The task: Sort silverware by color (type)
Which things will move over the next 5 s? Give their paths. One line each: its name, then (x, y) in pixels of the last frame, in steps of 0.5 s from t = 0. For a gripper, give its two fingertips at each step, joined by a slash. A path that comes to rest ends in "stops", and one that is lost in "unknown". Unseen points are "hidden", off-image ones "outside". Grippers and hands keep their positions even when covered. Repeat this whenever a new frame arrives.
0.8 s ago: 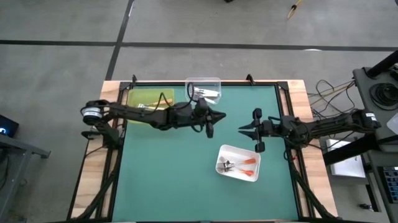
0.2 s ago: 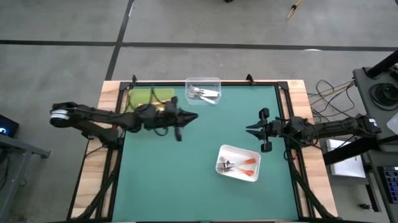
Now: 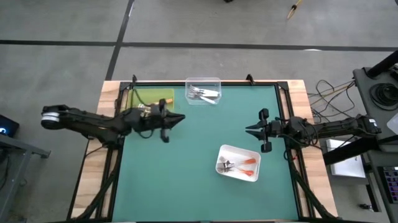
robot's left gripper: (187, 116)/(187, 116) (165, 119)/(165, 119) (162, 118)/(162, 118) (163, 117)/(163, 117) (165, 119)/(165, 119) (169, 120)/(169, 120) (174, 120)/(174, 120) (186, 119)/(186, 119) (222, 108)/(222, 108) (264, 86)/(264, 86) (240, 119)/(240, 119)

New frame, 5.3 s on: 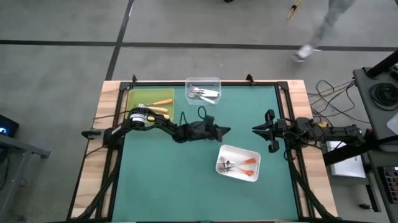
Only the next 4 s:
robot's left gripper: (230, 130)/(230, 130) (238, 124)/(238, 124) (190, 127)/(190, 127) (155, 128)/(155, 128) (158, 136)/(158, 136) (158, 131)/(158, 131) stops

